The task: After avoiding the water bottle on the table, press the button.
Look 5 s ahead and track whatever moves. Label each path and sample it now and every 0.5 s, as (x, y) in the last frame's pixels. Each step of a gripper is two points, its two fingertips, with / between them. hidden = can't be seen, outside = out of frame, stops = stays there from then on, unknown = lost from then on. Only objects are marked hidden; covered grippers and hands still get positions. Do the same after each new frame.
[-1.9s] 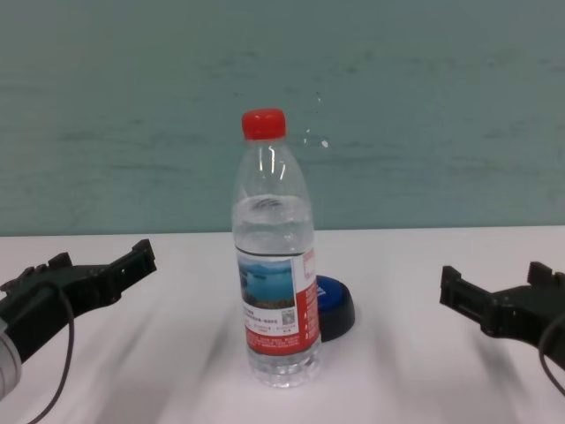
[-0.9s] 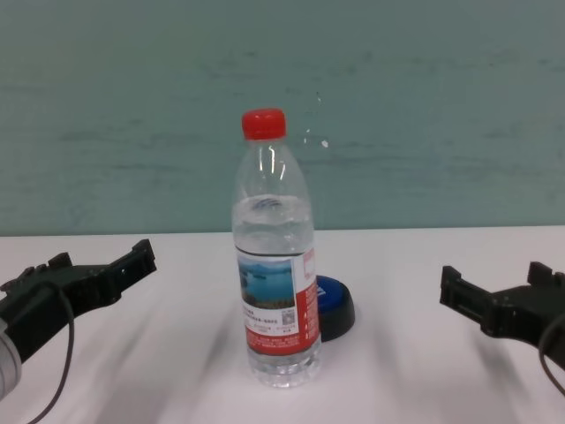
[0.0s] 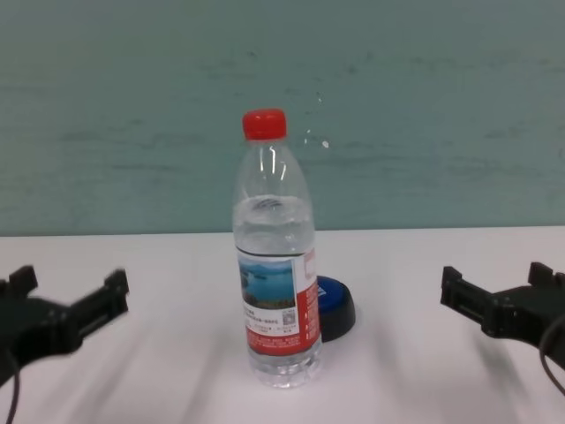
robot's left gripper: (7, 253)/(97, 280) (12, 287)/(101, 327) (34, 308)/(119, 358) (32, 315)/(117, 375) (21, 312)/(107, 376) (34, 309)/(119, 367) (76, 286)/(154, 336) (111, 264)/(185, 309) (141, 261)/(213, 305) (149, 263)/(221, 307) (130, 269)/(203, 317)

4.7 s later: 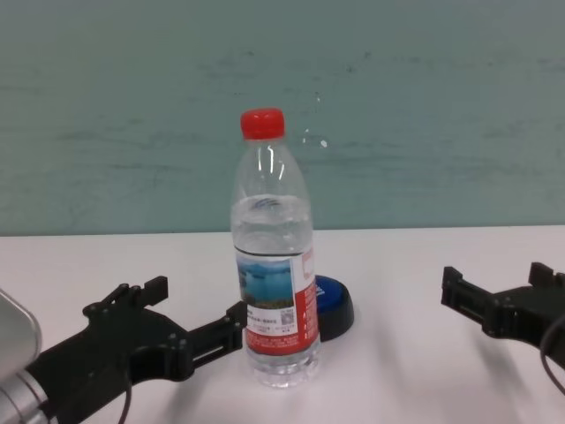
robot's left gripper: (148, 265)/(220, 310) (115, 269)/(189, 318) (55, 253)/(131, 304) (23, 245)/(96, 291) (33, 231)/(100, 272) (78, 218)/(141, 257) (115, 217)/(175, 254) (141, 211)/(199, 247) (156, 208)/(213, 244) (166, 205)/(223, 241) (163, 203)/(220, 238)

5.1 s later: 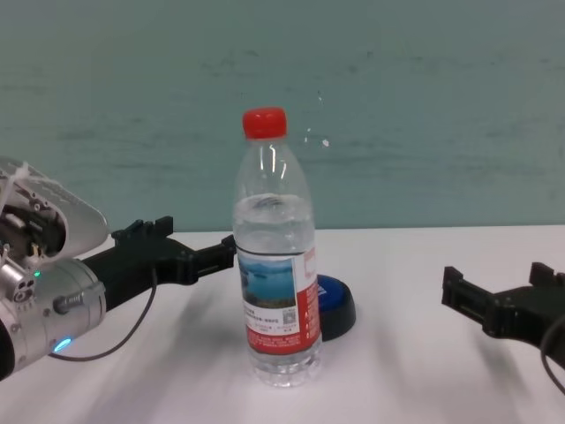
robot's left gripper: (162, 203)/(219, 238) (155, 203)/(214, 238) (134, 199)/(195, 237) (92, 199)/(160, 239) (85, 223)/(160, 263) (115, 264)/(194, 307) (104, 277)/(186, 319) (82, 268)/(164, 300) (78, 270)/(159, 302) stops

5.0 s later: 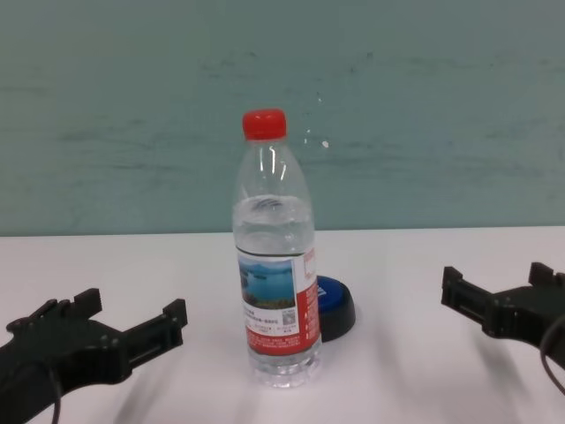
robot's right gripper: (446, 258)/(528, 259) (443, 258)/(525, 255) (440, 266)/(517, 257) (456, 256)/(528, 246) (484, 246)/(554, 238) (484, 264)/(552, 256) (474, 267)/(541, 257) (468, 266)/(536, 255) (466, 254)/(532, 241) (469, 231)/(532, 215) (461, 214)/(520, 194)

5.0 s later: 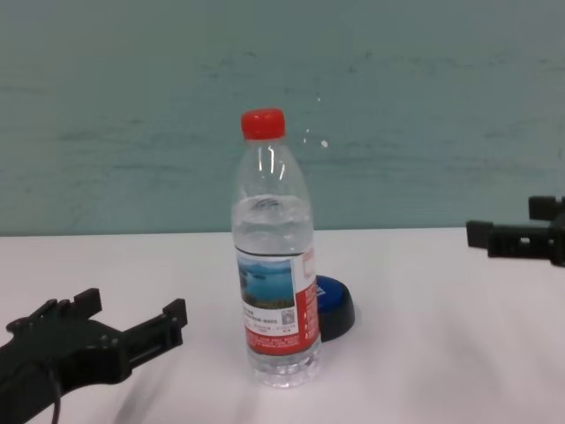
robot's right gripper: (461, 214)/(520, 194) (445, 197)/(502, 179) (433, 188)/(488, 175) (415, 189)/(468, 177) (387, 198)/(438, 188) (371, 210)/(420, 199) (359, 219)/(409, 208) (342, 230)/(390, 217) (332, 239)/(379, 225) (323, 245)/(370, 231) (314, 248)/(360, 233)

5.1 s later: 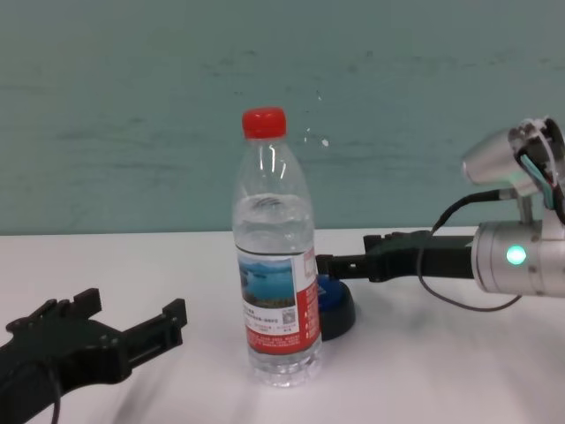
robot's right gripper: (312, 248)/(359, 234) (311, 251)/(357, 236) (311, 261)/(357, 246) (311, 274)/(357, 259) (313, 263)/(360, 246) (316, 234)/(364, 215) (317, 226)/(366, 208) (327, 219)/(377, 202) (341, 209)/(392, 190) (364, 201)/(420, 181) (404, 200)/(465, 180)

